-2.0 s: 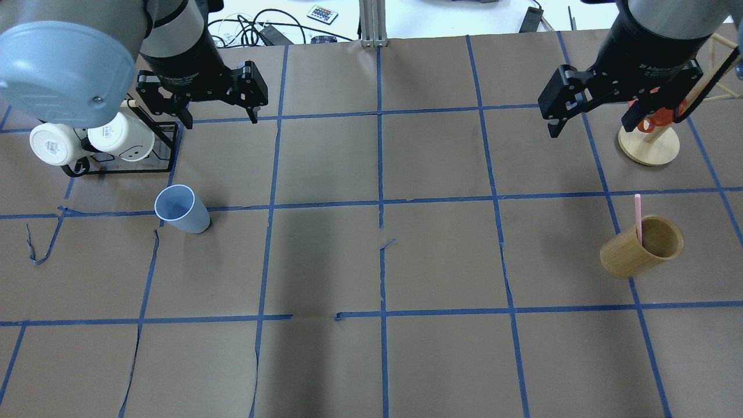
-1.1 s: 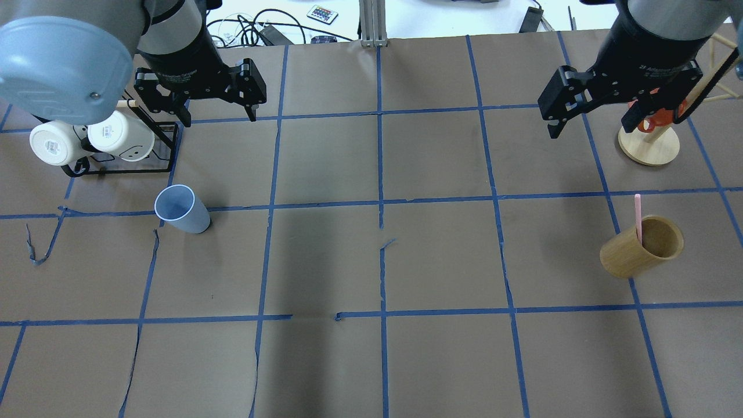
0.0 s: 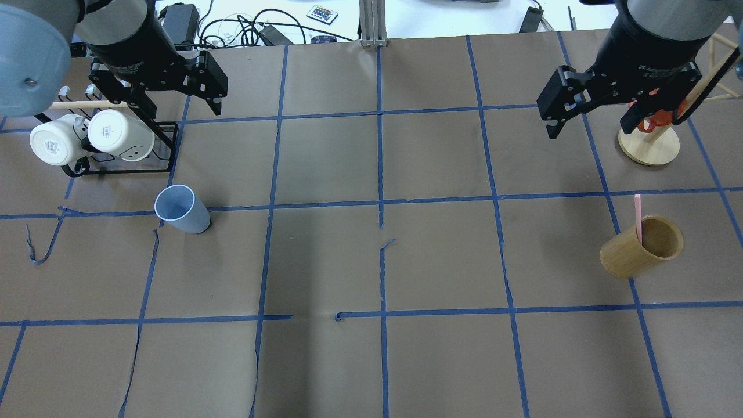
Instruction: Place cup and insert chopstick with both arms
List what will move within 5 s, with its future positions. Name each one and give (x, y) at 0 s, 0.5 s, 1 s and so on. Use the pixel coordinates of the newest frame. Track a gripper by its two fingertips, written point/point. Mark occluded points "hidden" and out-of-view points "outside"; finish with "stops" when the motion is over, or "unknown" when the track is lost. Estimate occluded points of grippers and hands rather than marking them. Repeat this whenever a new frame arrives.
light blue cup: (182, 209) (182, 209) (182, 209) (182, 209) (182, 209) (183, 211) (221, 206) (288, 197) (354, 188) (374, 185) (376, 185)
pink chopstick: (639, 228) (639, 228) (639, 228) (639, 228) (639, 228) (639, 228) (639, 228) (639, 228) (639, 228) (651, 211) (668, 187)
robot's left gripper: (157, 114)/(216, 110) (136, 132)/(195, 129) (82, 172)/(131, 172) (105, 187)/(149, 186) (134, 206)/(162, 204) (153, 215)/(163, 213) (187, 203)/(189, 203) (289, 196)/(292, 196) (345, 197)/(347, 196) (363, 194)/(367, 192) (353, 198)/(379, 185)
robot's right gripper: (553, 132)/(621, 128) (554, 133)/(622, 129) (596, 137)/(663, 131) (612, 159)/(669, 145) (602, 184)/(654, 167) (608, 188)/(658, 165) (613, 217)/(659, 195) (627, 221)/(649, 210) (632, 212)/(644, 206) (641, 199)/(647, 197) (661, 177)/(666, 174)

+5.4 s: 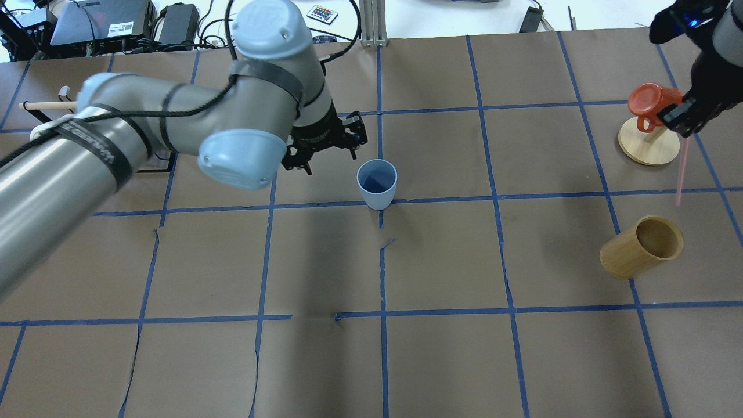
pink chopstick: (683, 167) (592, 148) (501, 129) (418, 116) (390, 137) (385, 153) (389, 177) (392, 185) stops
robot's left gripper: (310, 170)/(350, 155) (203, 136)/(252, 132) (170, 142)/(223, 143) stops
robot's right gripper: (682, 132)/(689, 129) (633, 82)/(639, 80) (527, 57)/(533, 56) (426, 82)/(432, 81) (392, 102)/(398, 101) (385, 112)/(390, 111) (371, 118)/(407, 111) (403, 98)/(459, 89) (493, 113)/(554, 111) (526, 142)/(589, 141) (529, 159)/(592, 157)

